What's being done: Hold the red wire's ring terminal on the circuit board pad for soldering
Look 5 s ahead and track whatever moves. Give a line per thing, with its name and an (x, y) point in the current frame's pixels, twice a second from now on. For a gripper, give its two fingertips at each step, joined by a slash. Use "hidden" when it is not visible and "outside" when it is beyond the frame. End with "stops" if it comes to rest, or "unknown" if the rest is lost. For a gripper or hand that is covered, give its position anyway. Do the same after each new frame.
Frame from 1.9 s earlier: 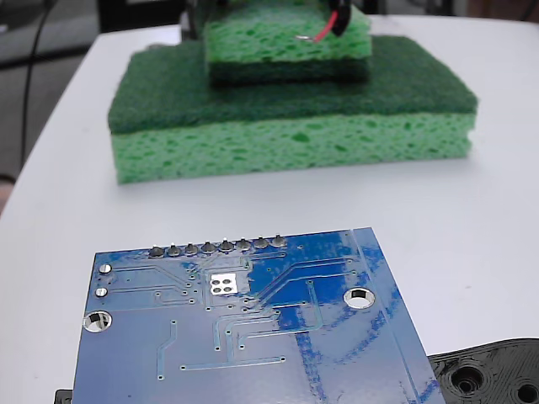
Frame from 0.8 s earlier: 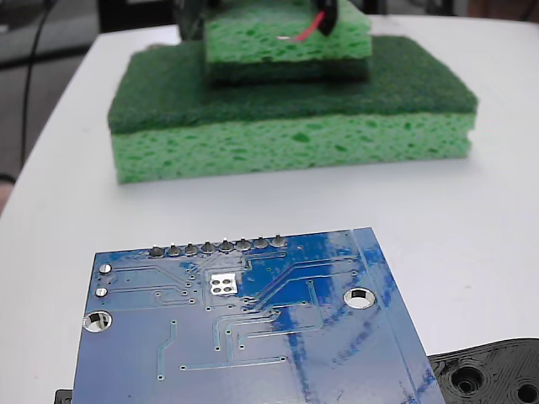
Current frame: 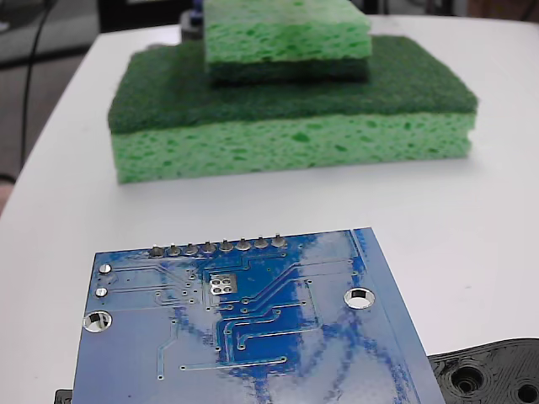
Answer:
red wire with ring terminal: hidden hidden (269, 5) (292, 69) (289, 134) (250, 187) (268, 189) (257, 200) (249, 208) (243, 212) (237, 215)
black robot gripper: outside outside (76, 25)/(280, 0) (87, 105)/(292, 35) (77, 170)/(287, 74) (49, 214)/(255, 114) (66, 220)/(268, 116) (58, 228)/(259, 123) (54, 233)/(253, 129) (53, 235)/(248, 133) (52, 237)/(243, 137)

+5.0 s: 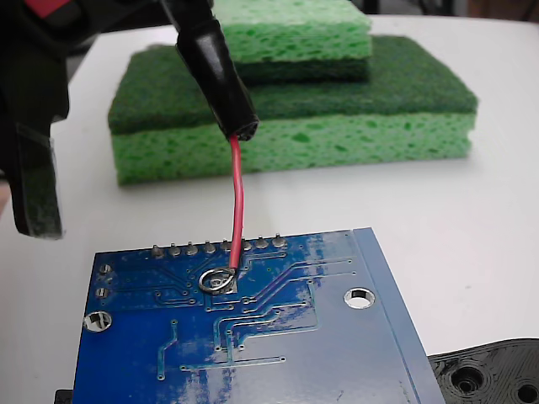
red wire with ring terminal: (237, 215) (239, 218) (243, 220) (245, 217) (245, 210) (242, 94) hidden hidden (281, 8) (313, 23) (334, 29)
black robot gripper: (52, 237)/(243, 137) (54, 242)/(244, 141) (56, 243)/(247, 143) (57, 239)/(248, 140) (57, 233)/(249, 134) (51, 136)/(253, 43) outside (137, 8)/(271, 0) (161, 16)/(304, 10) (188, 30)/(333, 27) (203, 35)/(348, 33)

